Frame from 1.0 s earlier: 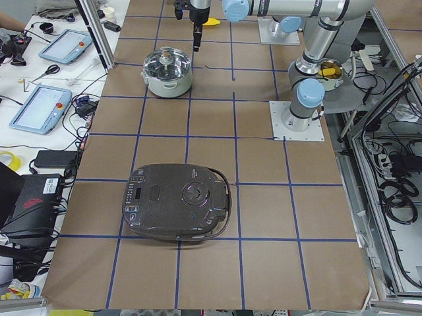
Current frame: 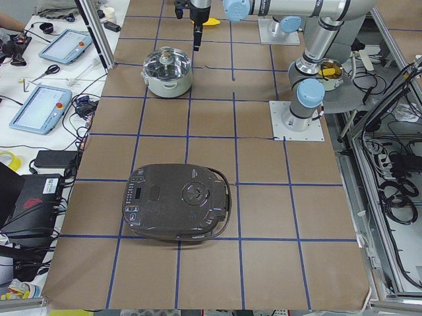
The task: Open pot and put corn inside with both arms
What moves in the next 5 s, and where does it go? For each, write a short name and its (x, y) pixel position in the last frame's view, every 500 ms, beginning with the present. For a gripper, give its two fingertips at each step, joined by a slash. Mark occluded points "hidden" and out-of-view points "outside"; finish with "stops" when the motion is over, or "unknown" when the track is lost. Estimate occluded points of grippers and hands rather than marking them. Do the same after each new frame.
right gripper: (196, 51)/(197, 46) (196, 51)/(197, 46) (196, 51)/(197, 46) (195, 51)/(196, 46) (192, 52)/(193, 47) (188, 53)/(190, 48) (177, 58)/(177, 53) (166, 62)/(167, 57) (165, 61)/(166, 57) (164, 61)/(165, 57) (162, 60)/(163, 56)

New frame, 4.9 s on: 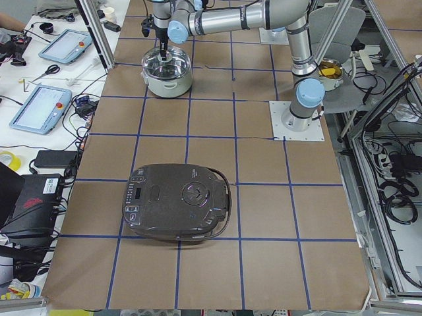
glass pot lid: (166, 62) (158, 58) (162, 76) (168, 96) (174, 112) (180, 124) (184, 129) (187, 133) stops
left gripper: outside outside outside outside (165, 57)/(165, 53) (164, 60)/(165, 55) (168, 43)/(169, 39) (171, 31)/(171, 27) outside outside outside
right gripper: (164, 61)/(164, 57) (157, 57)/(158, 53) (160, 74)/(160, 70) (165, 94)/(164, 89) (171, 111)/(170, 106) (177, 124)/(177, 118) (182, 129)/(181, 124) (184, 126)/(183, 120) (181, 105)/(180, 98) (179, 83)/(178, 77) (183, 67)/(182, 62)

